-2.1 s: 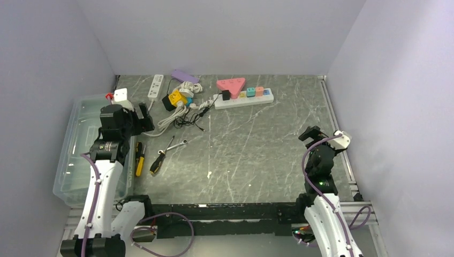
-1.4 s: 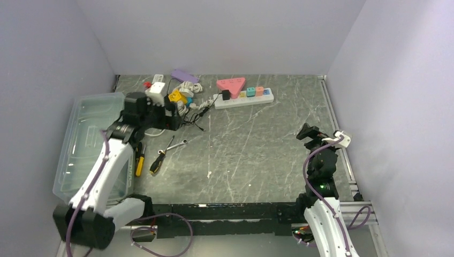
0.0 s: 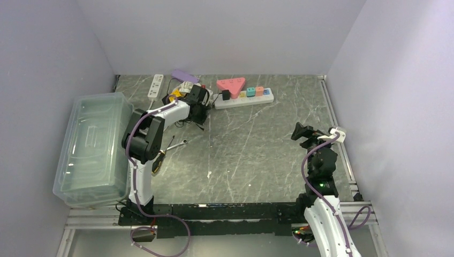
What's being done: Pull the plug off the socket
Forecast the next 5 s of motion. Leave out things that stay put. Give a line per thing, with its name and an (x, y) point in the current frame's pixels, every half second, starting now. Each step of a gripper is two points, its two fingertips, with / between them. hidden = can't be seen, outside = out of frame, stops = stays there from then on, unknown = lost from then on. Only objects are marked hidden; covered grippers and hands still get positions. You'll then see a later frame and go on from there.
white power strip with coloured sockets: (243, 99) (244, 98) (244, 105) (243, 114) (243, 118) (243, 118) (243, 118) (243, 118) (243, 118) (241, 120) (233, 130)
pink triangular socket adapter: (231, 87) (231, 87) (230, 98) (229, 113) (228, 119) (228, 119) (228, 119) (228, 119) (228, 120) (226, 124) (220, 137)
black plug with thin cable: (226, 94) hidden hidden (240, 128) (240, 128) (240, 128) (240, 128) (240, 128) (240, 128) (240, 130) (236, 140)
robot's left gripper: (190, 117)/(201, 122) (213, 126)/(213, 126) (228, 147)/(228, 147) (240, 183)/(240, 183) (211, 134)/(211, 134) (159, 100)/(178, 100) (181, 109)/(199, 112) (186, 116)/(202, 118) (182, 116)/(199, 118) stops
robot's right gripper: (298, 123)/(317, 130) (297, 123)/(316, 130) (294, 125)/(313, 132) (283, 130)/(301, 134) (278, 134)/(296, 137) (271, 141)/(287, 143) (253, 157)/(265, 157) (242, 139)/(256, 140) (236, 126)/(251, 129) (239, 126)/(247, 127) (238, 126)/(244, 126)

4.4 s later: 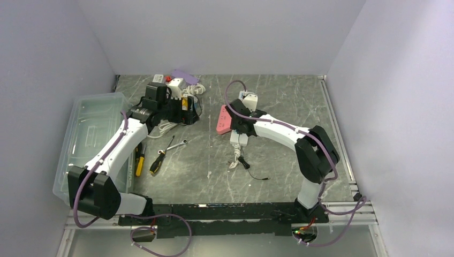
white power strip with coloured sockets: (243, 118) (235, 128) (227, 137) (223, 143) stops
pink triangular socket adapter: (228, 120) (222, 134) (216, 148) (211, 156) stops
black plug with thin cable: (240, 128) (237, 138) (233, 148) (231, 153) (231, 153) (231, 153) (232, 154) stops
robot's left gripper: (182, 115)/(199, 118) (181, 115)/(199, 118) (191, 119)/(207, 122) (197, 141)/(212, 143) (203, 148)/(217, 151) (204, 142)/(219, 147) (209, 142)/(223, 149) (211, 142)/(223, 149) (217, 142)/(226, 149) stops
robot's right gripper: (237, 125)/(249, 127) (239, 125)/(245, 126) (231, 141)/(236, 140) (226, 156)/(235, 151) (227, 156)/(238, 148) (222, 153)/(231, 146) (226, 152)/(233, 147) stops

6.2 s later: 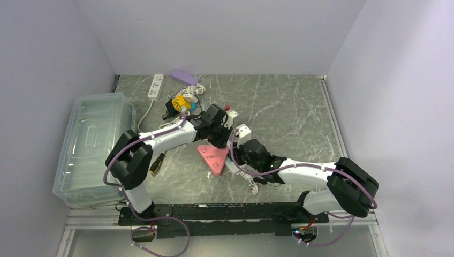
black plug with thin cable: (236, 154) (236, 156) (238, 155) (239, 155) (239, 155) (239, 155) (254, 150) (273, 142) hidden (300, 142) (299, 142)
robot's left gripper: (222, 145)/(226, 148) (223, 146)/(227, 148) (225, 147)/(228, 149) (227, 147)/(230, 149) (228, 147)/(230, 149) (229, 147)/(232, 150) (229, 147)/(232, 149) (226, 143)/(236, 151) (198, 128)/(214, 133) (199, 134)/(215, 138) (201, 134)/(216, 136)
robot's right gripper: (230, 152)/(235, 149) (229, 154)/(234, 151) (232, 154)/(237, 150) (232, 155)/(237, 151) (232, 155)/(237, 151) (233, 154)/(238, 150) (239, 144)/(244, 141) (280, 128)/(286, 129) (303, 132)/(308, 135) (302, 134)/(309, 140) (294, 127)/(308, 137)

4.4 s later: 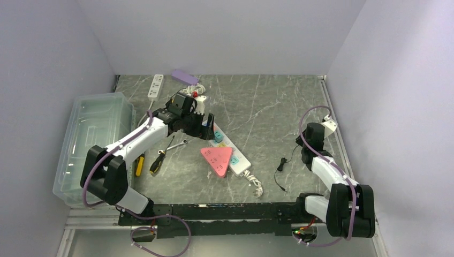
white power strip with coloured sockets: (225, 147) (225, 147) (225, 147) (225, 147) (224, 147) (224, 147) (223, 146) (218, 141) (225, 133) stops
pink triangular socket adapter: (217, 159) (217, 159) (217, 159) (217, 159) (217, 159) (218, 159) (216, 158) (212, 152) (217, 140) (218, 136) (218, 136)
robot's left gripper: (199, 133)/(215, 138) (201, 135)/(216, 138) (200, 139)/(215, 141) (196, 152)/(210, 148) (204, 164)/(216, 157) (205, 166)/(216, 157) (205, 166)/(216, 158) (196, 146)/(207, 139) (201, 147)/(212, 141) (208, 144)/(217, 137) (212, 139)/(216, 136)
robot's right gripper: (303, 135)/(308, 138) (298, 129)/(310, 139) (242, 133)/(256, 129) (227, 148)/(239, 140) (234, 155)/(248, 148) (233, 169)/(249, 162) (232, 171)/(246, 163) (223, 161)/(238, 153) (227, 155)/(243, 151) stops

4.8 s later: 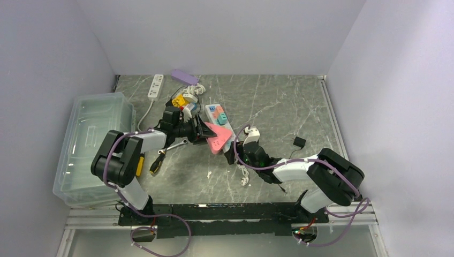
robot's left gripper: (211, 140)/(216, 135) (213, 138)/(215, 135) (211, 134)/(213, 131) (209, 134)/(211, 131) stops

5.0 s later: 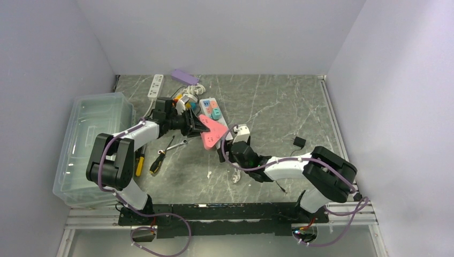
white power strip with coloured sockets: (218, 126) (216, 123) (214, 120) (215, 119) (215, 119) stops

